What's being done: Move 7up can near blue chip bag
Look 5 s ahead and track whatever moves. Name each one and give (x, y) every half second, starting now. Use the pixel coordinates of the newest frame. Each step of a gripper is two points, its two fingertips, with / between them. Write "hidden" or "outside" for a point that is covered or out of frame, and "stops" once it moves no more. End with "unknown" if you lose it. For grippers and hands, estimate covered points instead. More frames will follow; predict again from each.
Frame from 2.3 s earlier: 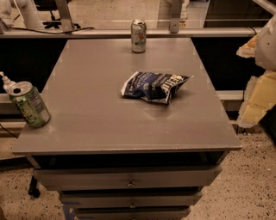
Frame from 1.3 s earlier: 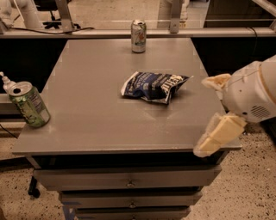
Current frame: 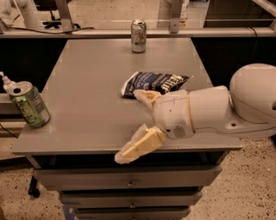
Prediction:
green soda can: (30, 104) (30, 104) (30, 104) (30, 104) (30, 104) (30, 104) (30, 104) (30, 105) (31, 106) (40, 104) (60, 100)
robot gripper with yellow fingers: (118, 159)/(135, 92) (109, 158)/(128, 91) (88, 152)/(110, 89) (62, 150)/(91, 90) (37, 148)/(72, 92) (21, 138)/(60, 86) (9, 131)/(49, 86) (6, 125)/(40, 90) (16, 116)/(37, 96) (26, 115)/(47, 95) (48, 110)/(68, 90)

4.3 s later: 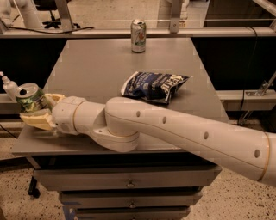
green soda can: (36, 105) (52, 102) (76, 96) (105, 97) (136, 96) (164, 95) (186, 94) (195, 92) (192, 89) (189, 87) (183, 87)
robot gripper with yellow fingers: (21, 116)/(43, 95) (39, 112)/(60, 92) (65, 107)/(85, 86) (94, 106)/(114, 87) (124, 105)/(146, 87) (151, 102)/(176, 87) (172, 101)/(198, 87) (181, 101)/(208, 86) (178, 97)/(204, 84) (175, 94)/(200, 83) (169, 93)/(194, 83)

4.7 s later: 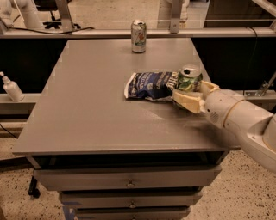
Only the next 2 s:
green soda can: (188, 86) (180, 87) stops
blue chip bag: (154, 86) (149, 83) (147, 83) stops
robot gripper with yellow fingers: (174, 92)/(199, 82) (167, 94)/(191, 84) (160, 100)/(190, 84) (157, 107)/(196, 82) (162, 112)/(206, 80)

